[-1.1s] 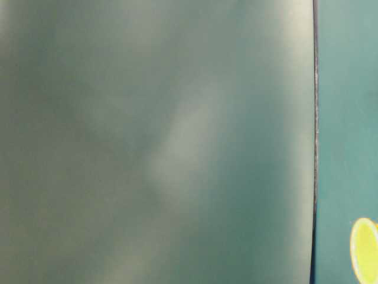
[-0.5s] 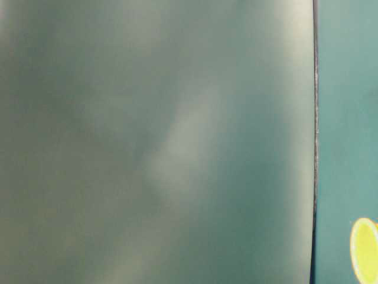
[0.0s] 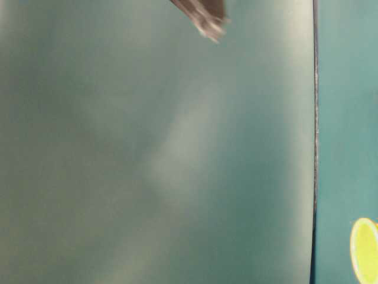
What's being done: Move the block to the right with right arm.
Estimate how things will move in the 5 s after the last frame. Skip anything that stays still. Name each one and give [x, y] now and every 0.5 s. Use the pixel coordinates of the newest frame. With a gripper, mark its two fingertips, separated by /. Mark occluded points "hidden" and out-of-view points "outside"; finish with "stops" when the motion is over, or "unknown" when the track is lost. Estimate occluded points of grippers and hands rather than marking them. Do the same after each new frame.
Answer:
black gripper: [217, 42]/[229, 22] [346, 93]/[367, 86] outside outside outside [304, 8]/[316, 1] outside outside outside outside outside

